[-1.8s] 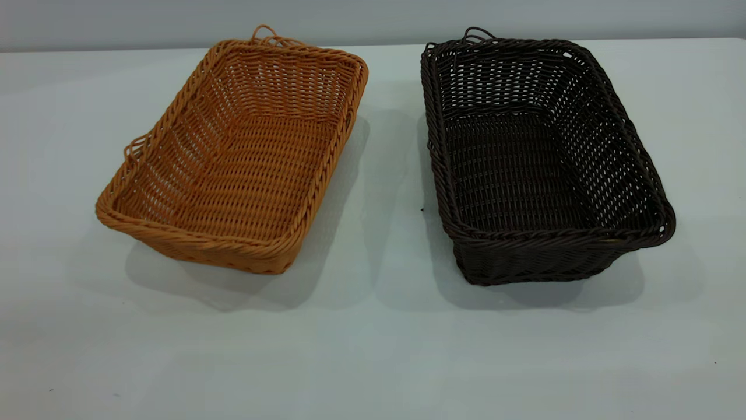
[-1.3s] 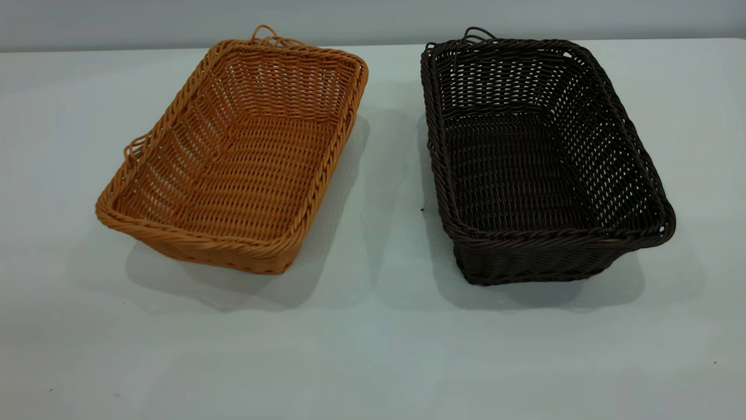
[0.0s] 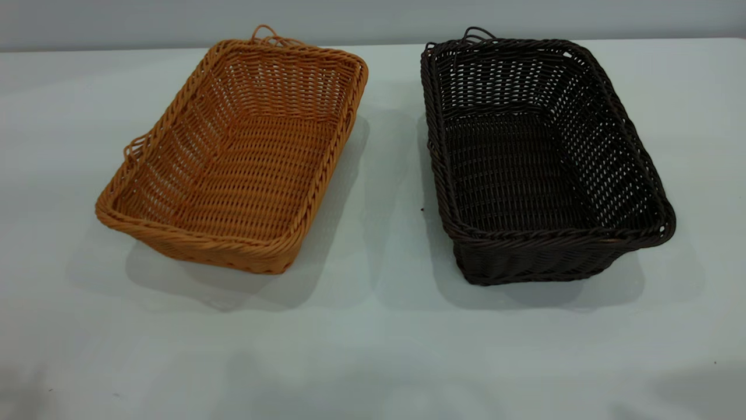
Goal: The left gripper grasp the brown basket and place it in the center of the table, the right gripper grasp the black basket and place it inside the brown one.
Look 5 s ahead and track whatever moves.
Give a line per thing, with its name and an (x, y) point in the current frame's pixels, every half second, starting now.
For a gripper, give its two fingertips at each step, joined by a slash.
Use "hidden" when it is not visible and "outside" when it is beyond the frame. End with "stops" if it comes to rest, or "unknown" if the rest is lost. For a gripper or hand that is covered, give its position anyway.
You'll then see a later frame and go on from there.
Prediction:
brown wicker basket: (238, 157) (238, 157) (238, 157) (238, 157) (238, 157) (238, 157) (238, 157) (239, 158) (245, 159) (295, 166) (319, 175)
black wicker basket: (539, 160) (539, 160) (539, 160) (539, 160) (539, 160) (539, 160) (538, 159) (535, 153) (562, 79) (588, 9) (581, 3)
robot's left gripper: outside outside outside outside outside (3, 74)/(62, 72) (145, 127)/(190, 127) (183, 151)/(201, 152) (192, 147)/(197, 148) (278, 108)/(280, 114) (336, 111)/(336, 117)
robot's right gripper: outside (592, 139)/(643, 203) (484, 191)/(519, 258) (481, 208)/(512, 264) (536, 238)/(558, 284) (523, 239)/(542, 281) (524, 241)/(543, 283) (534, 256)/(539, 266) (588, 168)/(592, 176) (639, 39)/(644, 48) outside

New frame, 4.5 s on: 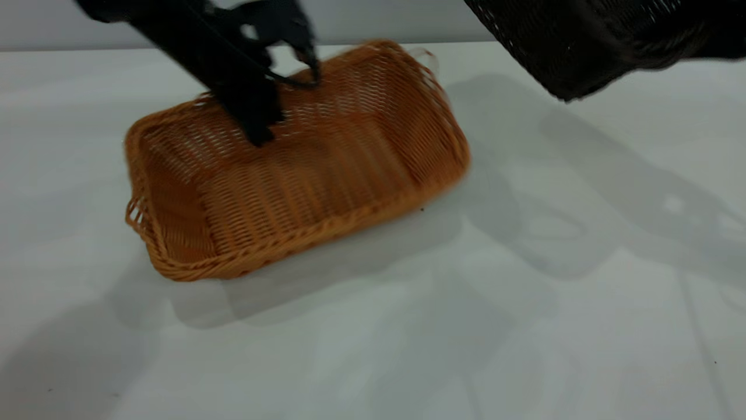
brown wicker basket: (294, 166) (318, 174) (326, 173) (329, 170) stops
black wicker basket: (589, 9) (581, 4) (595, 2) (615, 1) (525, 37) (348, 100) (330, 132) (333, 137) stops
robot's left gripper: (273, 109)/(274, 114) (336, 111)/(336, 117) (337, 98)/(338, 124) (343, 14)/(345, 56) outside outside outside outside outside outside outside
robot's right gripper: (639, 43)/(644, 52) outside outside outside (566, 12)/(572, 21) (451, 112)/(459, 115) (457, 144)/(467, 146) (457, 127)/(496, 133) outside outside outside

